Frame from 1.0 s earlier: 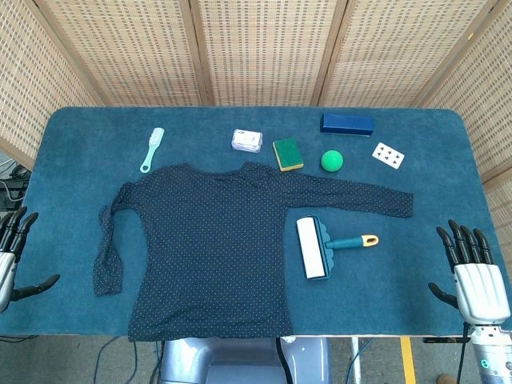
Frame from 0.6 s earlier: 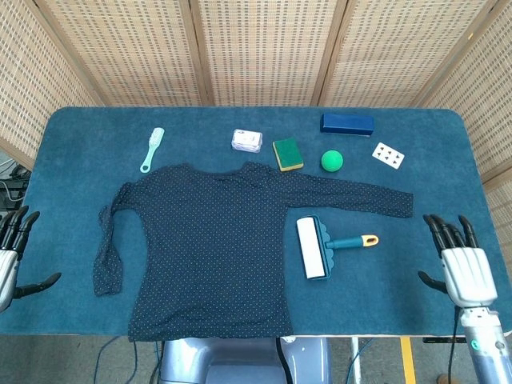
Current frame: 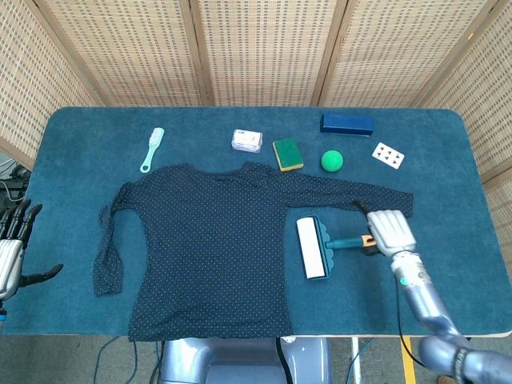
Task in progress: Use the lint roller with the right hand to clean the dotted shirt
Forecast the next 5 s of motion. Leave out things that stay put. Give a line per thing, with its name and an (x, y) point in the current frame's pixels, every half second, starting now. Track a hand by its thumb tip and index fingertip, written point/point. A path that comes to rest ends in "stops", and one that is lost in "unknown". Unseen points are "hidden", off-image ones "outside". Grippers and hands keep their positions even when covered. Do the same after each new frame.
teal lint roller: (326, 246) (326, 246) (326, 246) (326, 246) (322, 241) (304, 218) (279, 212) (266, 223) (240, 243) (230, 254) (265, 231)
right robot hand: (362, 250)/(355, 202) (346, 251)/(340, 225) (343, 250)/(338, 231) (341, 251)/(335, 237) (338, 247)/(334, 234) (315, 222)/(310, 210) (298, 208)/(293, 195) (286, 219)/(282, 202) (260, 239)/(254, 222) (250, 248)/(243, 231) (286, 228)/(278, 211)

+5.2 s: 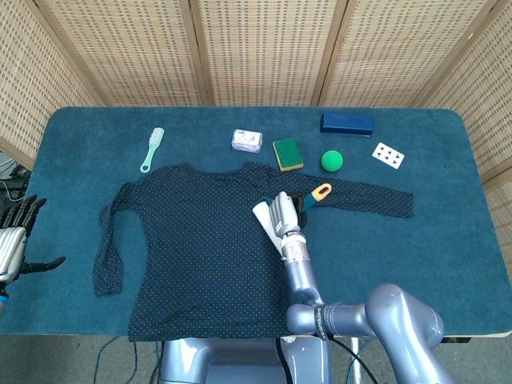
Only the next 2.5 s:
teal lint roller: (282, 219) (260, 236) (234, 257) (252, 247) (293, 218) (292, 220)
right robot hand: (304, 218)/(297, 200) (282, 234)/(274, 216) (258, 253)/(248, 237) (275, 244)/(266, 228) (314, 218)/(307, 202) (321, 220)/(313, 198)

